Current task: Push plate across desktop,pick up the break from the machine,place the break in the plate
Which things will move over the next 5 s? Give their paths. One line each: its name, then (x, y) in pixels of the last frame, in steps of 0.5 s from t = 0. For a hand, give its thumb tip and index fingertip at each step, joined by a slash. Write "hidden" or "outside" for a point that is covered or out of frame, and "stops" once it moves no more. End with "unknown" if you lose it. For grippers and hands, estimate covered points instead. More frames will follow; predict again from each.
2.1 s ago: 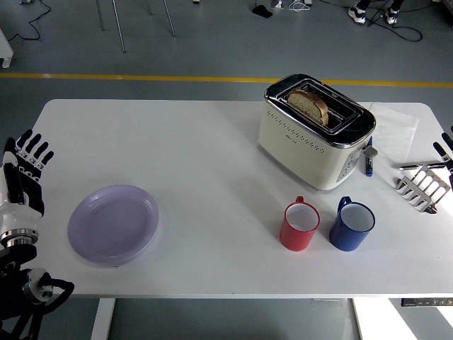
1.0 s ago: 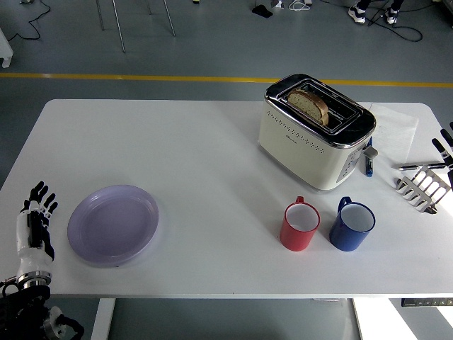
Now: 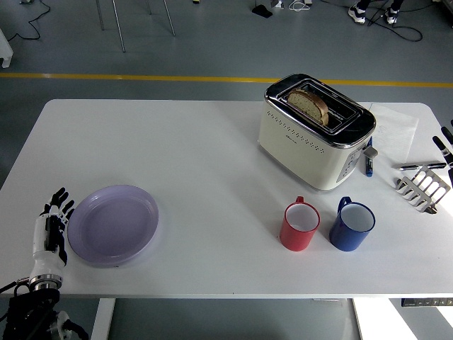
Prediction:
purple plate: (113, 225) (122, 226) (137, 227) (151, 229) (166, 231) (178, 234) (189, 237) (200, 242) (209, 245) (216, 247) (221, 249)
left robot hand: (55, 195)/(64, 188) (71, 198)/(80, 191) (84, 194)/(94, 187) (102, 192)/(112, 186) (119, 190)/(130, 184) (131, 189)/(142, 183) (144, 188)/(156, 183) (157, 188)/(170, 184) (167, 189)/(180, 185) (176, 189)/(190, 186) (183, 189)/(196, 186)

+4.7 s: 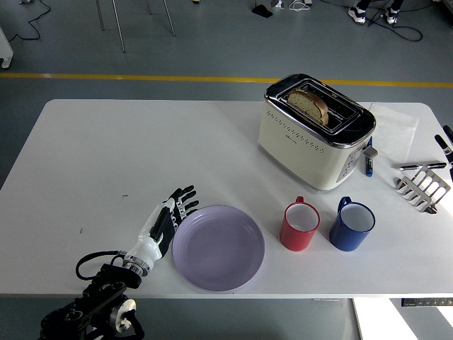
left robot hand: (180, 189)/(193, 186) (185, 189)/(198, 186) (152, 174)/(164, 169) (96, 160)/(113, 154) (75, 157)/(96, 151) (62, 162)/(84, 155) (55, 164)/(78, 157) (57, 162)/(80, 155) (60, 160)/(84, 152) stops
right robot hand: (435, 136)/(444, 126) (435, 135)/(444, 125) (436, 131)/(444, 121) (427, 105)/(435, 82) (363, 87)/(374, 62) (321, 92)/(329, 60) (298, 101)/(303, 66) (292, 106)/(300, 75) (298, 105)/(308, 79) (301, 107)/(311, 85) (297, 110)/(310, 89)

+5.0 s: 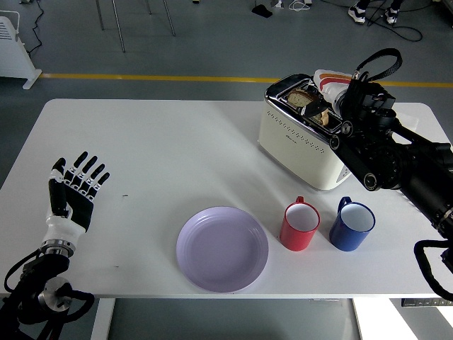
slice of bread: (306, 118) (309, 118) (302, 113) (311, 77) (299, 57) (258, 92) (219, 159) (206, 213) (215, 230) (218, 232) (224, 237)
left robot hand: (62, 159)/(86, 152) (62, 160)/(86, 154) (64, 164)/(87, 157) (64, 164)/(87, 157) (65, 164)/(88, 158) (65, 164)/(88, 158) (64, 165)/(87, 159) (65, 168)/(88, 161) (64, 167)/(86, 160) (64, 165)/(86, 158) (60, 163)/(83, 156)
right robot hand: (297, 110)/(310, 89) (307, 107)/(314, 91) (295, 100)/(299, 84) (306, 60)/(310, 43) (299, 37)/(305, 20) (261, 69)/(266, 53) (222, 135)/(225, 118) (207, 187)/(209, 170) (216, 205)/(218, 190) (220, 208)/(221, 194) (224, 213)/(225, 199)

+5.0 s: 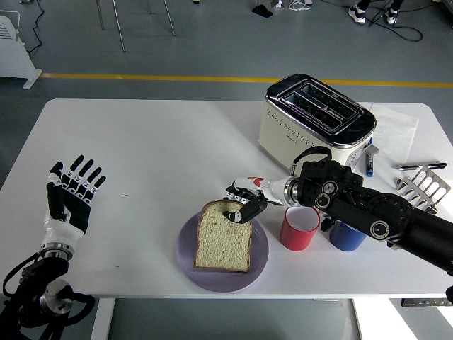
left robot hand: (60, 163)/(83, 156) (52, 161)/(74, 154) (32, 164)/(52, 155) (25, 166)/(45, 156) (21, 156)/(42, 146) (19, 143)/(40, 132) (11, 124)/(35, 113) (18, 136)/(45, 126) (28, 142)/(54, 134) (23, 138)/(50, 129) (25, 135)/(52, 127)
right robot hand: (224, 213)/(225, 199) (226, 214)/(227, 199) (226, 217)/(218, 198) (216, 181)/(209, 150) (246, 60)/(243, 28) (396, 25)/(391, 4) outside (444, 133)/(452, 123) (443, 140)/(451, 130) (442, 137)/(449, 127) (445, 133)/(452, 123)

